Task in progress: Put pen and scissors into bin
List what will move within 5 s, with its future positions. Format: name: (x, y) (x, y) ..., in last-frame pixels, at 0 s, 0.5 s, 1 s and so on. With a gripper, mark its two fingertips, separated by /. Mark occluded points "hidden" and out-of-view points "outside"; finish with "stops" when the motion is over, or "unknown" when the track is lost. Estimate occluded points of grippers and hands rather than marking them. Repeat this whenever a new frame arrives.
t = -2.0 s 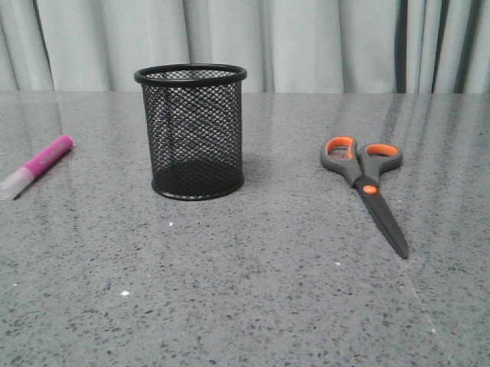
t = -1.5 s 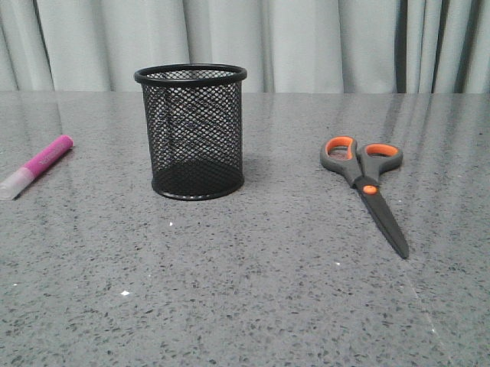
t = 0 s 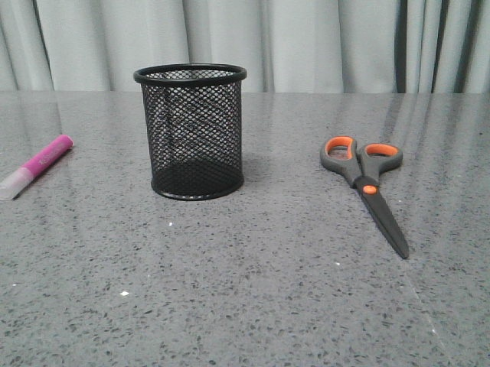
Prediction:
robot's left gripper: outside outside outside outside outside outside outside outside/(11, 111) (31, 145)/(63, 141) (52, 160)/(82, 157) (58, 172)/(81, 171)

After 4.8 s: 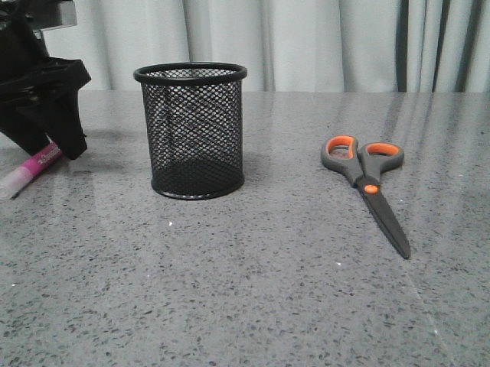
pink pen with clear cap: (36, 167) (35, 160) (51, 28) (115, 24) (179, 20) (194, 55) (209, 90) (208, 101) (207, 112) stops
robot's left gripper: (56, 172)/(86, 170) (63, 173)/(71, 173) (95, 24)/(102, 23) outside outside (243, 51)/(251, 52) (242, 69)/(251, 70) (223, 32)/(252, 33) outside outside outside

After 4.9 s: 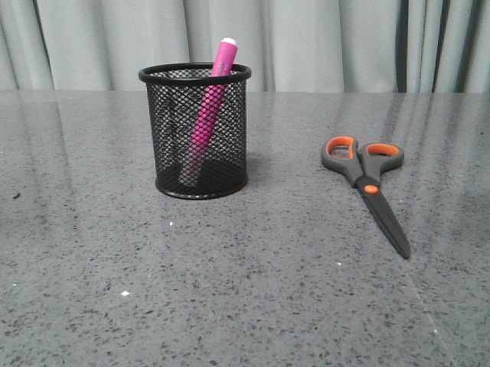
gray and orange scissors: (367, 182) (367, 182) (367, 182) (367, 182) (367, 182) (368, 182) (368, 183) (368, 183) (377, 161) (383, 37) (247, 11)
robot's right gripper: outside outside outside (470, 19)/outside (383, 128)/(435, 128) (343, 174)/(394, 175) (350, 174)/(400, 171) (344, 176)/(383, 170) (360, 153)/(381, 149) (362, 5)/(384, 9) outside

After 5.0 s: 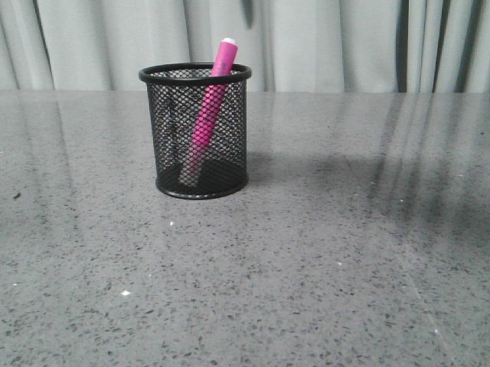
pink pen with clear cap: (207, 112) (207, 112) (207, 112) (207, 112) (207, 112) (207, 112) (204, 111) (200, 110) stops
gray and orange scissors: (247, 11) (193, 17) (179, 24) (187, 57) (189, 68) (189, 74) (184, 77) (178, 80) (173, 83) stops
robot's right gripper: outside outside outside (166, 32)/(186, 31) (168, 43)/(187, 42) (169, 47)/(188, 46) (165, 49)/(192, 47) (156, 39)/(192, 37) outside outside outside

